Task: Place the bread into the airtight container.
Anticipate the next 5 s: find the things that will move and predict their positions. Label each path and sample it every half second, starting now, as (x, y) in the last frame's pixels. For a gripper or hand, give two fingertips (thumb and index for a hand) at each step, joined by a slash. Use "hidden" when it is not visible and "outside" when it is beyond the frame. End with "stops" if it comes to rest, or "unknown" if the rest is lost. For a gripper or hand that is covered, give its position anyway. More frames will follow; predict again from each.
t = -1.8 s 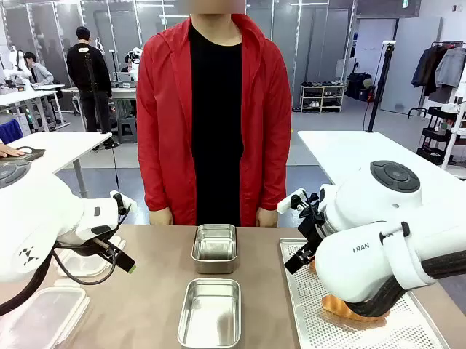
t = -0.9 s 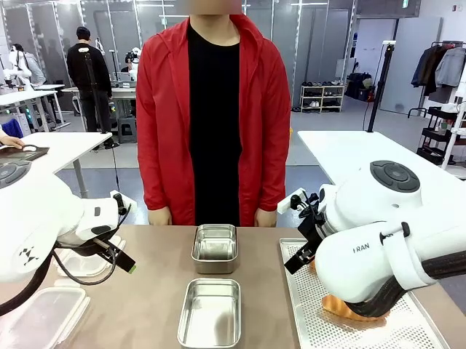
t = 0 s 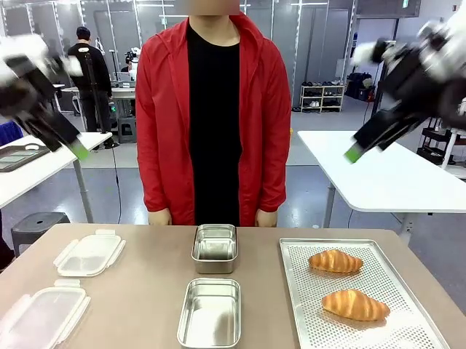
robot's left gripper: (91, 160)/(68, 153) (1, 92)/outside outside stops
robot's right gripper: (379, 148)/(350, 158) outside/(460, 136) outside outside (399, 151)/(408, 180) (367, 216)/(375, 245) (370, 256)/(376, 286) (369, 256)/(375, 285) (363, 270)/(372, 298) (359, 277)/(366, 304) (355, 288)/(360, 312)

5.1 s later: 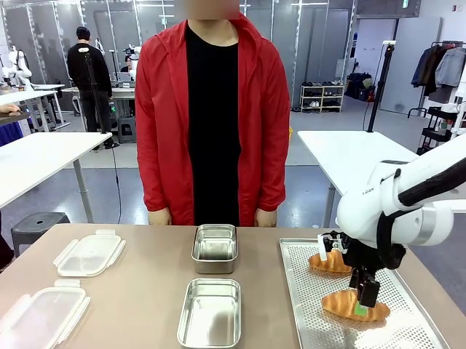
large croissant: (355, 305) (353, 303) (353, 295) (347, 278) (313, 269) (253, 286) (227, 295) (218, 296) (213, 296) (209, 303) (212, 313)
robot's right gripper: (354, 290)/(359, 315) (352, 301)/(355, 314) (352, 299)/(353, 307) (350, 280)/(351, 286) (313, 269)/(313, 275) (251, 290)/(250, 296) (222, 300)/(220, 307) (222, 298)/(219, 305) (211, 294)/(205, 298) (211, 307)/(203, 309) (226, 314)/(198, 320)

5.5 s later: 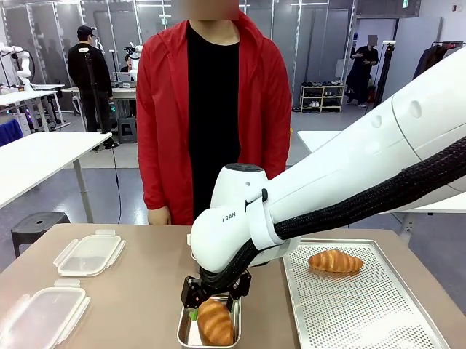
clear plastic lid: (40, 320) (40, 320) (40, 320) (40, 320) (40, 320) (40, 320) (40, 320) (40, 320) (56, 316) (132, 301) (208, 296)
hand on the left: (170, 226)/(165, 233) (171, 226)/(165, 233) (172, 226)/(166, 233) (173, 225)/(167, 233) (178, 224)/(173, 232) (183, 223)/(178, 230) (174, 216)/(171, 222) (131, 260)/(119, 263) (94, 296)/(74, 300) (128, 279)/(114, 290) (177, 287)/(167, 301)
hand on the right: (256, 227)/(262, 234) (257, 227)/(263, 234) (258, 227)/(264, 234) (259, 227)/(265, 234) (264, 225)/(269, 232) (268, 223)/(272, 230) (260, 215)/(258, 223) (256, 232)/(250, 244) (255, 262)/(246, 278) (248, 278)/(246, 297) (236, 290)/(250, 311)
robot's right gripper: (226, 313)/(195, 319) (227, 312)/(197, 318) (226, 312)/(197, 318) (226, 312)/(197, 318) (228, 303)/(198, 308) (260, 242)/(226, 249) (352, 174)/(318, 182) (428, 170)/(401, 180) (376, 228)/(357, 239) (365, 218)/(346, 221) outside

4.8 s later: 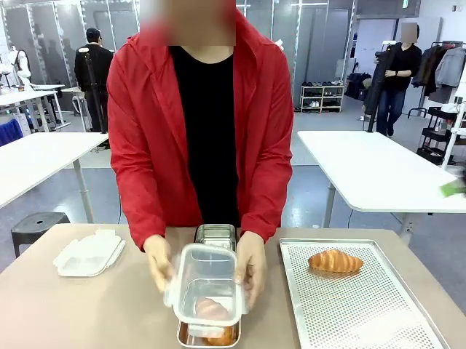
clear plastic lid: (208, 286) (208, 311) stops
hand on the left: (173, 276)/(167, 292) (183, 302)/(167, 314) (188, 303)/(171, 312) (192, 316)/(181, 330) (197, 331)/(192, 348) (190, 329)/(186, 341) (163, 272)/(157, 287) (182, 215)/(178, 220) (194, 218)/(191, 221) (196, 220)/(193, 222) (184, 222)/(181, 225)
hand on the right: (239, 281)/(248, 304) (232, 304)/(253, 323) (235, 303)/(248, 319) (219, 285)/(226, 307) (205, 268)/(205, 296) (227, 258)/(223, 280) (281, 210)/(284, 223) (290, 205)/(290, 209) (288, 224)/(293, 228) (280, 223)/(284, 228) (273, 223)/(277, 229)
robot's right gripper: outside/(454, 192) outside outside outside outside outside outside outside/(463, 196) (410, 201)/(419, 222) (385, 222)/(396, 242) (383, 221)/(395, 242)

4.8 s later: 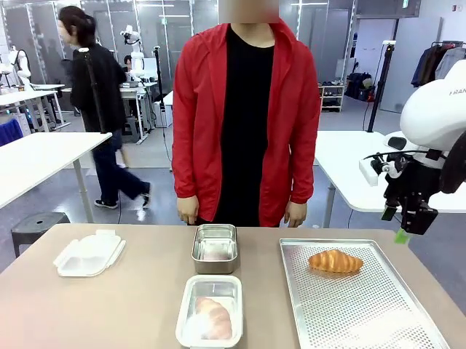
small croissant: (336, 262) (336, 262) (336, 262) (336, 262) (336, 262) (336, 262) (336, 262) (336, 260) (337, 249) (323, 230) (260, 220)
hand on the left: (193, 222)/(189, 224) (172, 224)/(167, 227) (156, 225)/(151, 230) (158, 225)/(153, 230) (170, 224)/(166, 230) (180, 223)/(175, 229) stops
hand on the right: (285, 222)/(290, 228) (253, 225)/(258, 231) (242, 225)/(247, 232) (245, 226)/(250, 232) (255, 226)/(260, 232) (263, 226)/(268, 233) stops
robot's right gripper: (386, 221)/(398, 242) (379, 223)/(390, 244) (357, 233)/(366, 252) (341, 238)/(348, 256) (339, 239)/(343, 256) (337, 249)/(340, 266) (336, 256)/(338, 270) (337, 261)/(338, 266) (338, 251)/(338, 254) (327, 225)/(327, 228) (265, 215)/(265, 218)

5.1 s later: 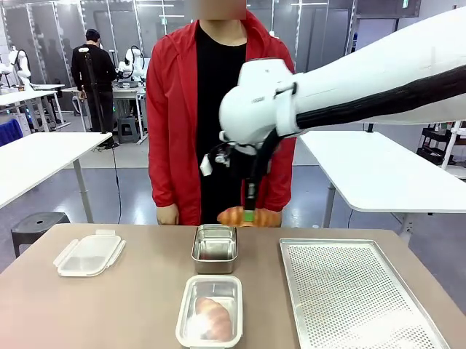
small croissant: (248, 217) (224, 221) (220, 221) (220, 227) (219, 235) (219, 241) (216, 246) (213, 250) stops
robot's right gripper: (253, 217)/(253, 219) (221, 223)/(220, 226) (220, 223)/(219, 225) (220, 214)/(216, 215) (218, 231)/(214, 232) (229, 234)/(204, 238) (228, 233)/(203, 237) (226, 234)/(205, 238) (226, 234)/(205, 238) (226, 234)/(205, 238) (229, 221)/(208, 224)

